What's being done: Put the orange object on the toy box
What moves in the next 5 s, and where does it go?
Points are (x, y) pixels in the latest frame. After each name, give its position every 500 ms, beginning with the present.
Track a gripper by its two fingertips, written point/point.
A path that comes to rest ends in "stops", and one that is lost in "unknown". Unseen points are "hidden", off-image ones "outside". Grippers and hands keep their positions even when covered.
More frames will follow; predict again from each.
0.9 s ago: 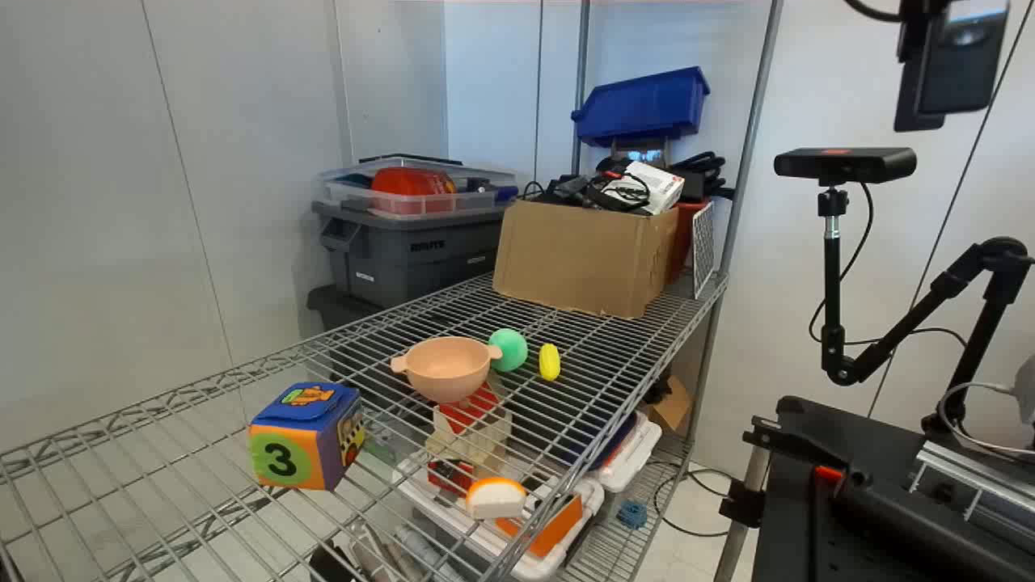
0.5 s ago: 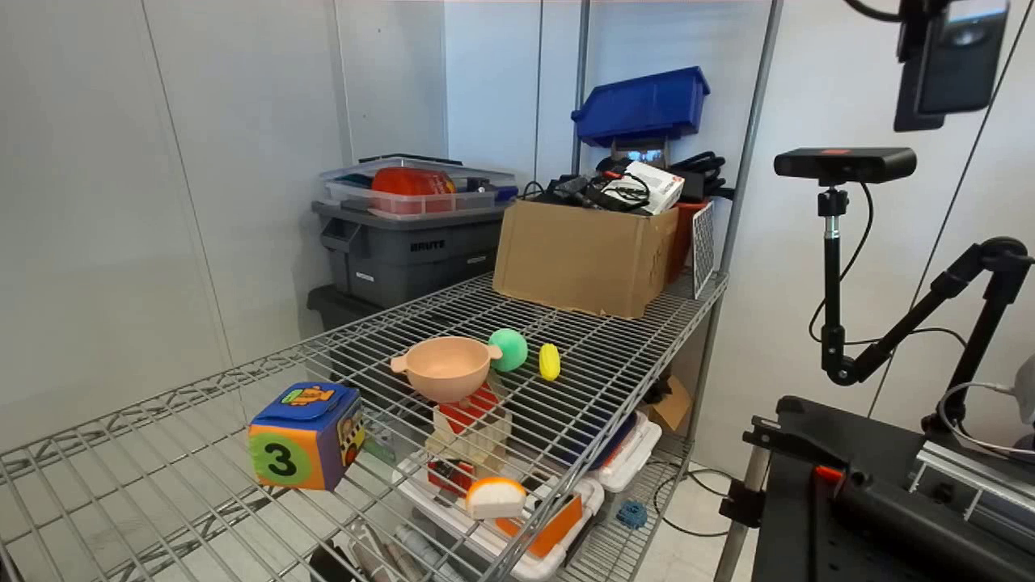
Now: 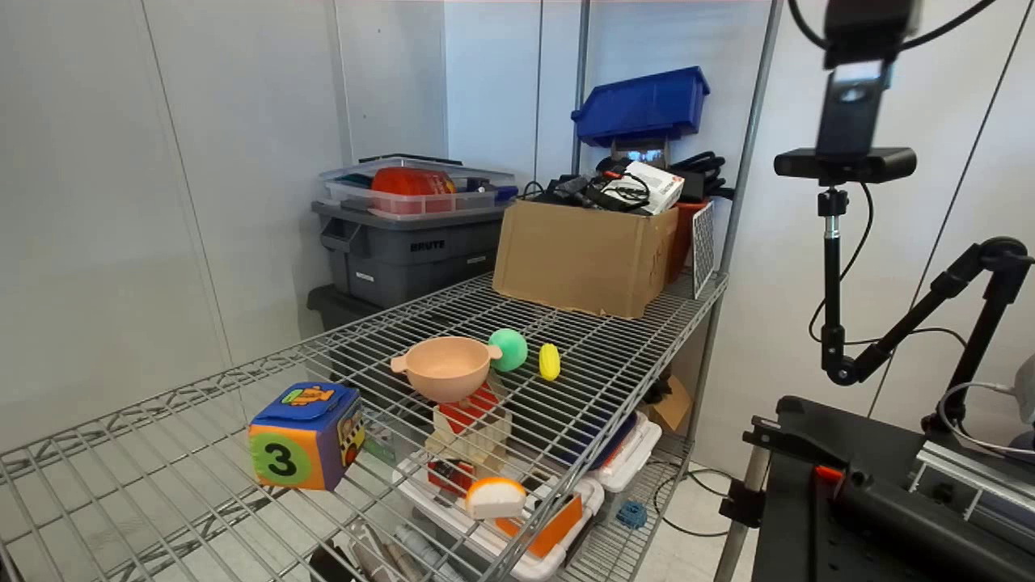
orange and white sushi toy: (496, 498) (496, 498) (496, 498) (496, 498) (494, 500) (483, 508) (473, 480) (426, 371) (343, 264) (324, 328) (308, 371)
gripper: (843, 162)/(841, 158) (671, 266)/(626, 285) (575, 362)/(518, 393) (525, 456)/(462, 506) (522, 490)/(467, 542) (496, 508)/(464, 542) (483, 490)/(459, 514) (444, 372)/(417, 387) (361, 276)/(324, 284) (348, 336)/(313, 347) (328, 381)/(293, 395)

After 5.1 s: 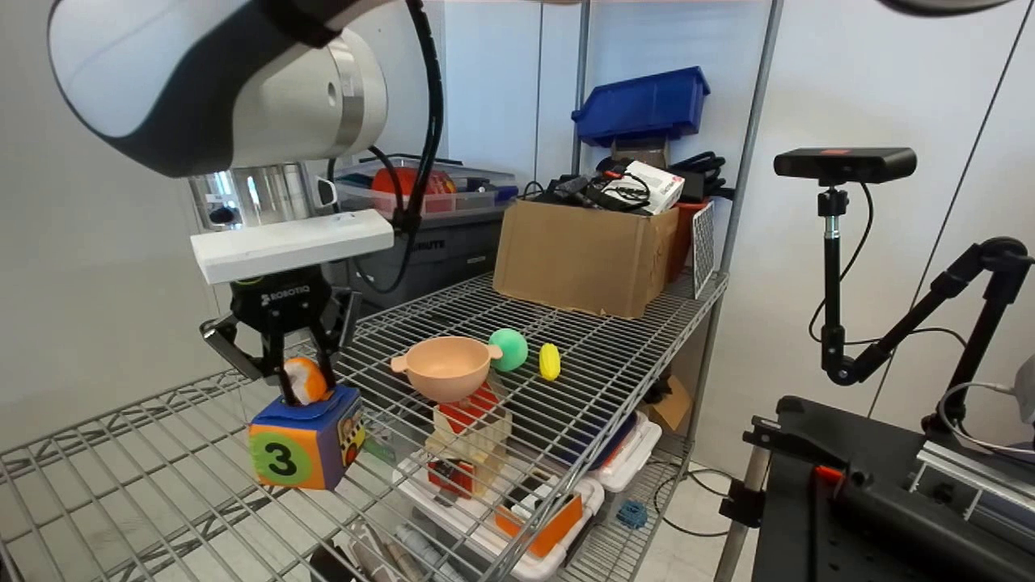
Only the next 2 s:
gripper: (327, 385)/(292, 399) (329, 395)/(286, 413) (344, 376)/(256, 410) (340, 370)/(250, 403) (329, 349)/(237, 378)

